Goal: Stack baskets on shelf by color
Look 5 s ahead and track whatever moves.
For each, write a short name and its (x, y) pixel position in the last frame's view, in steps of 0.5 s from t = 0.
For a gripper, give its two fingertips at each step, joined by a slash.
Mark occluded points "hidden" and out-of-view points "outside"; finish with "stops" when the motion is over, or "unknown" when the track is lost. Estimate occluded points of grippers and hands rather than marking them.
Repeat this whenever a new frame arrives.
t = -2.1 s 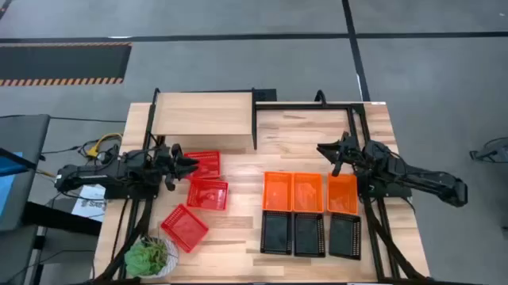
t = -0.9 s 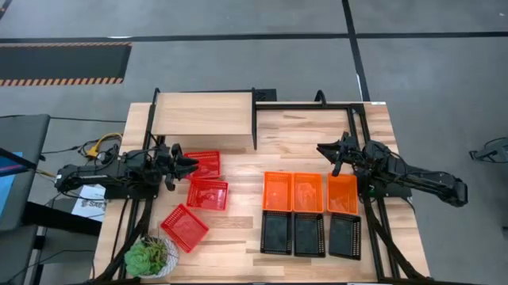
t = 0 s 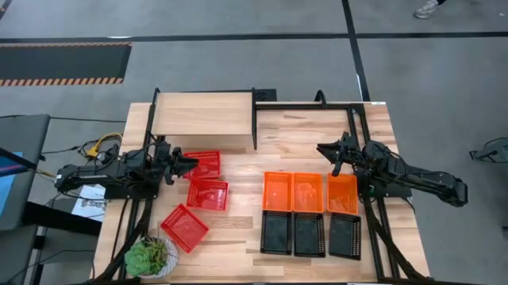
robot's left gripper: (200, 161)/(199, 165) (192, 145)/(190, 146) (184, 133)/(180, 134) (196, 133)/(191, 134) (193, 130)/(187, 133) (193, 130)/(187, 133) (197, 136)/(192, 139) (205, 145)/(202, 147) (237, 169)/(239, 170) (251, 179)/(257, 182) (262, 184)/(269, 187)
robot's right gripper: (317, 149)/(318, 145) (317, 149)/(318, 145) (317, 149)/(318, 145) (326, 135)/(326, 134) (341, 123)/(339, 121) (324, 138)/(329, 134) (339, 167)/(343, 157) (340, 180)/(345, 171) (334, 188)/(339, 180) stops

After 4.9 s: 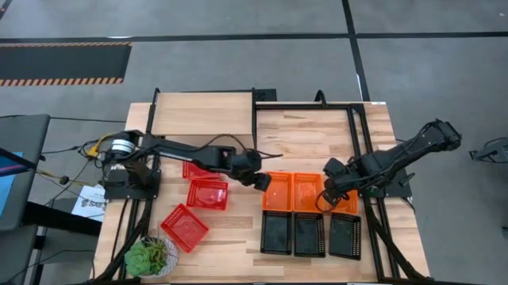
orange plastic basket: (278, 192) (278, 192) (277, 192) (282, 193) (287, 194) (260, 158) (245, 119) (237, 101) (240, 105) stops
robot's left gripper: (261, 183)/(268, 185) (260, 184)/(267, 187) (259, 188)/(267, 190) (265, 187)/(265, 187) (279, 186)/(279, 186) (247, 142)/(247, 142) (224, 94)/(224, 94) (222, 99)/(222, 99) (228, 102)/(228, 102) (227, 102)/(228, 102) (225, 101)/(232, 102)

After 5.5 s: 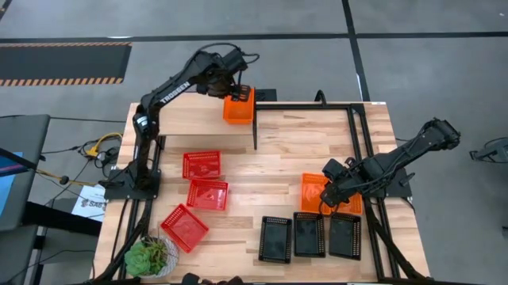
orange plastic basket: (316, 193) (316, 193) (311, 193) (303, 194) (293, 194) (279, 195) (274, 195) (274, 195) (274, 195) (269, 195) (271, 199)
orange plastic basket: (346, 193) (346, 193) (342, 193) (335, 192) (328, 191) (315, 190) (310, 189) stops
robot's left gripper: (225, 96)/(235, 98) (243, 111)/(253, 115) (276, 143)/(284, 147) (272, 156)/(281, 160) (272, 158)/(281, 163) (262, 155)/(271, 161) (258, 168)/(268, 174) (258, 184)/(268, 188) (252, 192)/(262, 195) (252, 198)/(261, 201) (260, 197)/(260, 197)
robot's right gripper: (325, 187)/(330, 180) (325, 186)/(331, 180) (334, 191)/(342, 188) (332, 191)/(340, 188) (302, 197)/(308, 192) (303, 178)/(309, 174) (326, 178)/(332, 175) (331, 182)/(336, 179) stops

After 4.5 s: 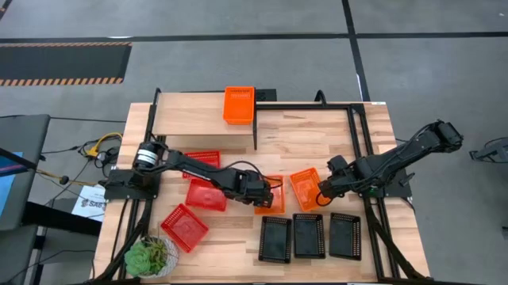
orange plastic basket: (269, 195) (271, 199) (281, 185) (259, 137) (241, 86) (239, 91) (240, 95) (240, 99) (240, 101) (239, 103) (239, 105)
robot's left gripper: (252, 198)/(261, 201) (260, 197)/(260, 197) (270, 184)/(270, 184) (245, 127)/(245, 127) (224, 88)/(224, 88) (227, 94)/(227, 94) (227, 96)/(227, 96) (228, 100)/(228, 100) (226, 101)/(227, 101) (224, 101)/(230, 101) (228, 105)/(237, 105)

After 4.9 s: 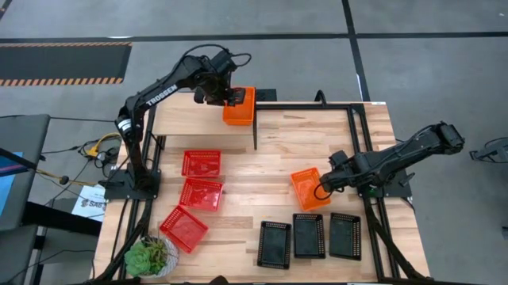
orange plastic basket: (310, 189) (310, 189) (287, 192) (280, 192) (280, 192) (280, 192) (278, 192) (276, 193) (273, 193) (269, 192) (263, 190)
robot's left gripper: (226, 105)/(235, 106) (239, 105)/(247, 107) (236, 111)/(245, 114) (234, 129)/(242, 135) (247, 150)/(255, 156) (256, 159)/(264, 164) (250, 162)/(258, 167) (250, 171)/(258, 177) (250, 171)/(258, 176) (248, 172)/(256, 178) (242, 179)/(247, 187)
robot's right gripper: (335, 176)/(341, 174) (331, 183)/(336, 181) (285, 176)/(288, 173) (292, 173)/(295, 169) (313, 192)/(315, 187) (300, 198)/(301, 193) (271, 181)/(273, 177) (295, 175)/(297, 170) (310, 198)/(312, 193) (282, 191)/(285, 187) (291, 173)/(294, 168)

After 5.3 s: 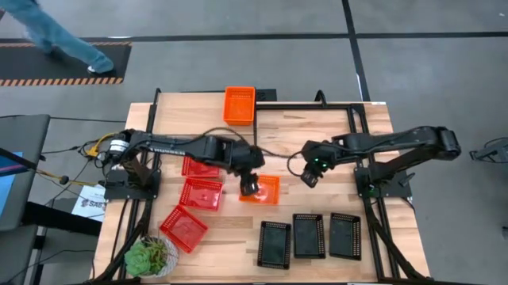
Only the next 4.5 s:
orange plastic basket: (260, 189) (260, 189) (260, 189) (262, 186) (265, 181) (269, 178) (272, 174) (254, 125) (235, 76) (232, 89)
robot's left gripper: (255, 166)/(258, 176) (259, 167)/(260, 175) (257, 171)/(257, 179) (255, 174)/(255, 174) (256, 171)/(256, 172) (255, 176)/(256, 177) (258, 167)/(258, 168) (240, 94)/(241, 94) (218, 80)/(220, 80) (226, 88)/(228, 88)
robot's right gripper: (302, 171)/(305, 167) (308, 168)/(311, 164) (310, 168)/(313, 164) (311, 170)/(314, 166) (314, 176)/(317, 171) (325, 177)/(328, 173) (331, 176)/(334, 172) (331, 173)/(335, 169) stops

